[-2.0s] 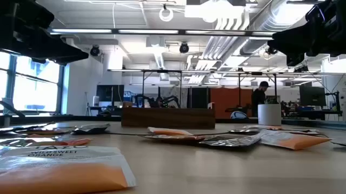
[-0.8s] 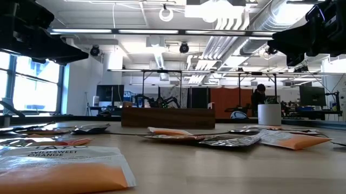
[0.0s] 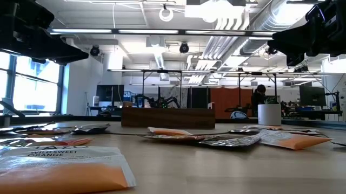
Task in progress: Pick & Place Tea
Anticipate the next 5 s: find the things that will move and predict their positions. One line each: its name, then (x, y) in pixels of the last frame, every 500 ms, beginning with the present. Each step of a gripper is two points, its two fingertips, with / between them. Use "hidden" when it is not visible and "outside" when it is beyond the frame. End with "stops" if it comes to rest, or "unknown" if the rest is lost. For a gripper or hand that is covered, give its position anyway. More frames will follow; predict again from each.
robot's left gripper: (88, 55)/(81, 51) (88, 55)/(81, 51) (88, 55)/(81, 51) (88, 55)/(81, 51) (91, 57)/(88, 55) (89, 53)/(92, 52) (89, 19)/(90, 11) (96, 29)/(99, 24) (97, 33)/(100, 29) stops
robot's right gripper: (271, 38)/(267, 43) (271, 38)/(267, 43) (271, 38)/(267, 44) (272, 27)/(268, 34) (271, 23)/(268, 29) (269, 22)/(267, 28) (242, 37)/(243, 40) (247, 100)/(248, 99) (252, 128)/(254, 127) (254, 132)/(255, 132) (248, 119)/(249, 119)

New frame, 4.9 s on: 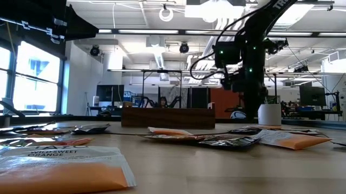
orange and white tea packet: (263, 128) (263, 128) (263, 128) (261, 126) (249, 112) (227, 92) (215, 96) (202, 99) (191, 105) (170, 101) (169, 101)
robot's right gripper: (250, 121)/(250, 121) (248, 122)/(247, 121) (248, 122)/(244, 121) (256, 135)/(252, 133) (254, 126)/(254, 126) (194, 53)/(195, 53) (190, 90)/(191, 90) (192, 95)/(193, 94) (191, 94)/(194, 92) (195, 79)/(198, 77) (184, 94)/(185, 92)

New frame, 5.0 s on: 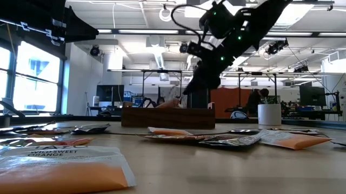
robot's left gripper: (97, 36)/(100, 32) (97, 36)/(100, 32) (97, 35)/(100, 32) (97, 27)/(100, 24) stops
robot's right gripper: (184, 94)/(185, 92) (177, 103)/(177, 100) (176, 102)/(176, 100) (172, 93)/(172, 93) (177, 76)/(177, 76) (176, 92)/(175, 92) (174, 95)/(172, 94) (174, 94)/(173, 94) (178, 104)/(177, 105) (178, 103)/(178, 103) (184, 97)/(184, 97)

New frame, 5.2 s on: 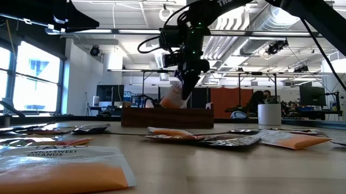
orange and white tea packet: (174, 98) (167, 106) (167, 113) (167, 114) (167, 114) (163, 109) (159, 105) (160, 104) (161, 111) (161, 114) (161, 114)
wooden tea box: (167, 117) (167, 117) (167, 117) (167, 117) (167, 117) (165, 113) (160, 116) stops
robot's left gripper: (98, 26)/(101, 23) (98, 28)/(100, 26) (95, 31)/(99, 30) (96, 34)/(99, 33) (97, 34)/(100, 32) (97, 34)/(100, 32) (96, 35)/(99, 34) stops
robot's right gripper: (185, 98)/(184, 98) (181, 97)/(180, 97) (172, 74)/(171, 74) (163, 90)/(162, 90) (171, 111)/(170, 109) (170, 106)/(170, 106) (168, 100)/(168, 100) (168, 99)/(168, 99) (166, 97)/(167, 97) (165, 92)/(165, 92) (156, 92)/(154, 94)

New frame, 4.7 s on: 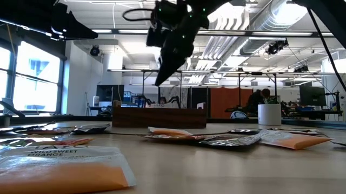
orange and white tea packet: (170, 131) (170, 131) (167, 131) (163, 123) (160, 115) (161, 107) (164, 100) (163, 106) (162, 114) stops
robot's left gripper: (96, 36)/(99, 35) (97, 36)/(100, 35) (102, 29)/(98, 23) (124, 30)/(124, 25) (122, 38)/(123, 34) (120, 40)/(122, 36) (119, 43)/(120, 39) (119, 42)/(121, 38) (117, 40)/(115, 32) (110, 73)/(104, 56) (95, 107)/(71, 80)
robot's right gripper: (157, 83)/(157, 84) (157, 111)/(156, 111) (164, 138)/(161, 137) (162, 133)/(162, 133) (158, 107)/(158, 107) (154, 79)/(154, 79) (159, 86)/(159, 86) (155, 89)/(154, 88) (149, 81)/(148, 78) (149, 78)/(147, 77) (164, 47)/(162, 48)

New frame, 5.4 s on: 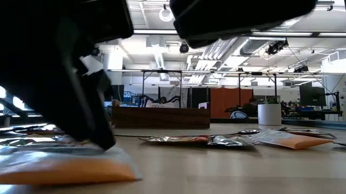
orange and white tea packet: (66, 165) (74, 163) (81, 160) (92, 158) (128, 143) (164, 122) (163, 116) (162, 111) stops
red foil tea packet: (175, 140) (175, 140) (175, 140) (175, 140) (189, 133) (210, 125) (213, 129) (217, 133) stops
robot's left gripper: (111, 140)/(91, 129) (117, 114)/(117, 101) (92, 151)/(95, 150) (93, 152)/(93, 152) (129, 131)/(129, 131) (168, 70)/(168, 70) (167, 76)/(167, 76) (164, 98)/(165, 99) (164, 101)/(168, 105) (159, 71)/(165, 71) (136, 36)/(143, 34)
robot's right gripper: (185, 28)/(184, 29) (213, 56)/(212, 57) (231, 58)/(229, 58) (231, 65)/(230, 65) (254, 93)/(253, 93) (267, 47)/(266, 47) (313, 42)/(313, 43) (300, 49)/(298, 49) (295, 49)/(293, 50) (287, 62)/(272, 64) (279, 130)/(268, 129)

